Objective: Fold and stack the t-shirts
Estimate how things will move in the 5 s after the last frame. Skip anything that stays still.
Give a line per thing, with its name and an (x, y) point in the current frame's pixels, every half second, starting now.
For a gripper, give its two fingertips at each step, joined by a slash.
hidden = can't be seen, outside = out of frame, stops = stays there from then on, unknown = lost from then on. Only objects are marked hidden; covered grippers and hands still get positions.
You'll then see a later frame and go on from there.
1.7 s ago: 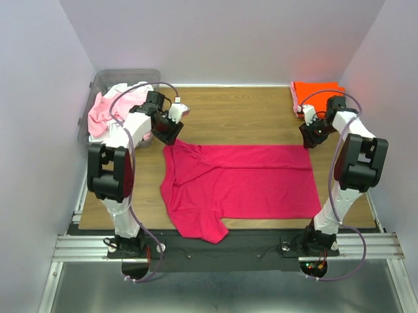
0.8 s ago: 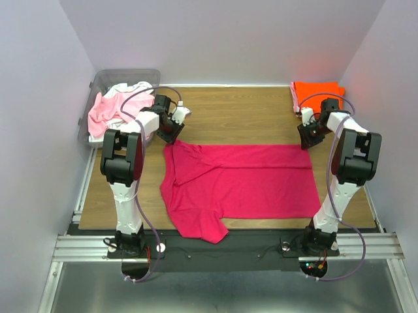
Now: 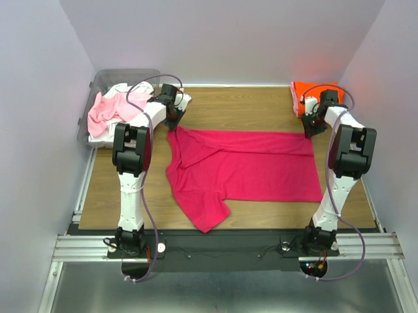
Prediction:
robot's left gripper: (170, 127)/(174, 129) (171, 113)/(179, 118) (205, 132)/(210, 138) (209, 141)/(215, 147) (211, 146)/(211, 146) (223, 159)/(223, 160) (194, 141)/(199, 145) (176, 130)/(181, 132) stops
robot's right gripper: (308, 137)/(312, 136) (305, 135)/(310, 133) (302, 136)/(307, 134) (296, 139)/(301, 137) (294, 140)/(298, 138) (289, 140)/(293, 138) (266, 146)/(269, 144) (229, 157)/(231, 154) (193, 168)/(196, 164) (185, 173)/(189, 169) (185, 171)/(185, 171)

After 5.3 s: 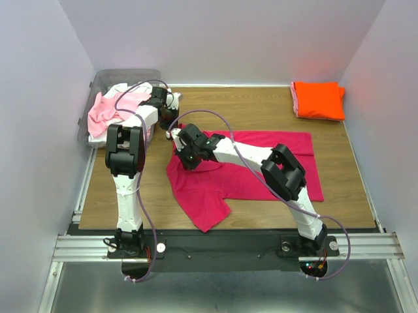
magenta t-shirt: (240, 170) (240, 170) (240, 170) (240, 170) (240, 170) (236, 157) (234, 152) stops
robot's left gripper: (177, 131)/(177, 131) (176, 130)/(176, 130) (172, 128)/(176, 128) (168, 108)/(173, 109) (179, 139)/(182, 139) (175, 121)/(180, 122) (175, 130)/(180, 134) (176, 169)/(180, 174) (178, 171)/(181, 177) (177, 177)/(179, 183) (179, 175)/(181, 182)
robot's right gripper: (184, 168)/(184, 168) (185, 171)/(185, 171) (185, 168)/(189, 163) (263, 131)/(268, 129) (292, 148)/(295, 147) (285, 132)/(293, 129) (298, 151)/(304, 146) (300, 184)/(304, 180) (303, 183)/(308, 177) (306, 181)/(308, 178) (308, 177)/(308, 177)

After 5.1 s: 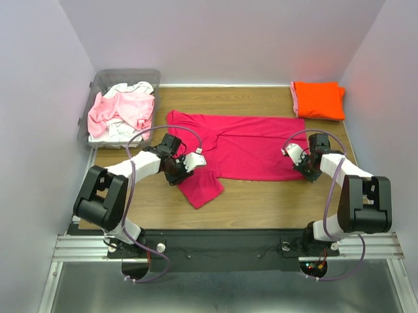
robot's left gripper: (178, 176)/(181, 182) (177, 184)/(177, 184) (175, 179)/(175, 179) (175, 154)/(175, 154) (177, 146)/(177, 146) (166, 143)/(170, 147) (166, 154)/(171, 159) (170, 167)/(170, 167) (163, 169)/(166, 173) (181, 183)/(182, 190) (186, 183)/(187, 189)
robot's right gripper: (308, 177)/(308, 177) (311, 179)/(311, 179) (317, 181)/(317, 181) (316, 159)/(316, 159) (311, 146)/(311, 146) (313, 144)/(322, 138) (306, 156)/(314, 154) (305, 161)/(306, 161) (311, 173)/(318, 171) (306, 161)/(312, 160) (304, 162)/(310, 161)

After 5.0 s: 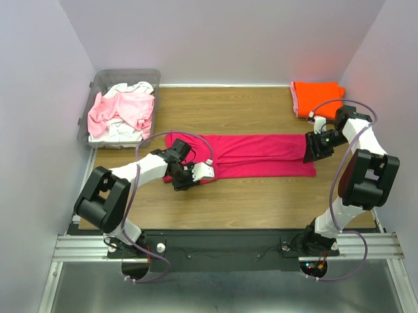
robot's left gripper: (186, 183)/(187, 189) (189, 183)/(189, 183) (196, 147)/(196, 147) (195, 124)/(195, 124) (188, 124)/(188, 124) (186, 131)/(186, 131) (192, 130)/(192, 130) stops
robot's right gripper: (304, 162)/(310, 161) (305, 163)/(310, 162) (304, 164)/(309, 163) (305, 162)/(310, 161) (304, 160)/(308, 159) (304, 156)/(309, 156) (296, 137)/(302, 137) (237, 130)/(240, 130) (213, 132)/(217, 133) (211, 137)/(211, 137) (214, 135)/(214, 135)

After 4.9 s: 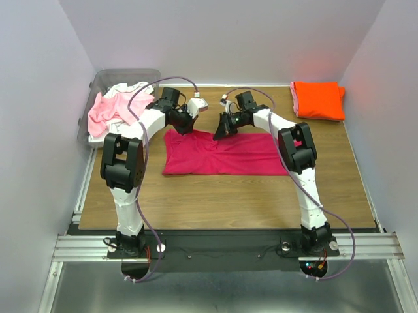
magenta t-shirt: (236, 153) (237, 153) (238, 154) (238, 154) (238, 154) (238, 154) (239, 154) (239, 156) (236, 162) (235, 163) (229, 162)
robot's left gripper: (193, 131)/(193, 131) (191, 137)/(191, 137) (195, 159)/(195, 159) (191, 159)/(192, 162) (192, 149)/(193, 151) (191, 154)/(192, 155) (192, 148)/(193, 150) (193, 160)/(193, 160) (195, 117)/(196, 118) (210, 138)/(212, 139) (215, 130)/(216, 130)
robot's right gripper: (213, 139)/(213, 139) (215, 132)/(215, 132) (216, 140)/(217, 140) (217, 132)/(220, 132) (205, 138)/(206, 137) (211, 138)/(216, 136) (270, 138)/(273, 137) (275, 162)/(277, 161) (255, 170)/(258, 168) (260, 182)/(262, 181) (237, 196)/(238, 195)

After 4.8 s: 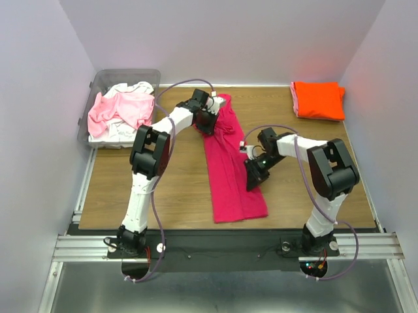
magenta t-shirt: (231, 162) (227, 160) (225, 158) (224, 155) (221, 142) stops
robot's left gripper: (212, 134)/(213, 134) (210, 135)/(212, 136) (216, 115)/(217, 116) (213, 123)/(214, 123) (208, 110)/(212, 110) (202, 97)/(215, 98) (172, 55)/(192, 71) (196, 183)/(197, 194) (201, 187)/(201, 198) (200, 191)/(199, 202) (201, 187)/(201, 198)
robot's right gripper: (247, 190)/(248, 190) (233, 172)/(234, 171) (237, 128)/(238, 127) (235, 124)/(237, 124) (234, 111)/(236, 111) (227, 106)/(238, 106) (245, 98)/(261, 85) (249, 190)/(252, 180) (243, 196)/(244, 187) (242, 195)/(242, 189) (242, 191)/(242, 191)

